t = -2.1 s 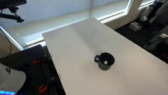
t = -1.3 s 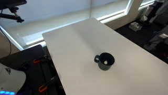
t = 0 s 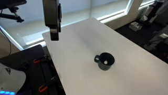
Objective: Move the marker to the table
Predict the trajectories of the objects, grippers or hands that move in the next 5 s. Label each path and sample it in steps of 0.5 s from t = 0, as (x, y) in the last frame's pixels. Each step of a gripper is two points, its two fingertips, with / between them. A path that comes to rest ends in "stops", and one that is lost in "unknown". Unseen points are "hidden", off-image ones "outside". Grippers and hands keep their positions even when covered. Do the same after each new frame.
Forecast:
gripper: (56, 39)/(58, 32) (57, 40)/(59, 32) (65, 47)/(65, 39) (86, 55)/(87, 47) (87, 55)/(87, 47) (89, 59)/(89, 50) (98, 63)/(96, 54) (100, 63)/(97, 54) (101, 65)/(98, 56) (108, 64)/(101, 56) (109, 65)/(101, 56)

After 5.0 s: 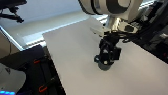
orange marker with white end: (106, 63) (106, 63) (106, 63) (106, 63) (106, 63) (106, 63) (106, 63) (106, 63) (107, 63) (108, 63) (110, 63)
dark teal mug: (105, 61) (105, 61) (105, 61) (105, 61) (106, 61) (106, 61) (106, 61) (106, 61) (105, 61) (107, 62) (110, 64)
gripper: (109, 65)/(101, 56) (108, 67)/(99, 59) (109, 68)/(100, 59) (109, 68)/(100, 60) (113, 65)/(103, 57) (113, 65)/(103, 58) (113, 66)/(103, 58) (111, 66)/(103, 60) (109, 66)/(104, 62) (109, 65)/(105, 63) (108, 64)/(106, 62)

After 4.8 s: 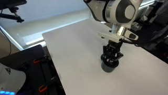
orange marker with white end: (109, 63) (111, 63) (112, 62) (117, 60) (125, 51) (125, 42) (114, 43) (103, 45) (95, 49) (93, 55) (91, 61)
dark teal mug: (109, 63) (111, 64) (112, 65) (115, 65) (119, 64) stops
gripper: (109, 64)/(106, 62) (108, 64)/(106, 62) (110, 64)/(107, 62) (113, 60)/(111, 58) (121, 50)/(119, 48) (120, 40)/(118, 39) (103, 39)/(101, 38) (94, 42)/(93, 41) (91, 48)/(90, 47) (88, 55)/(86, 53) (88, 57)/(86, 54)

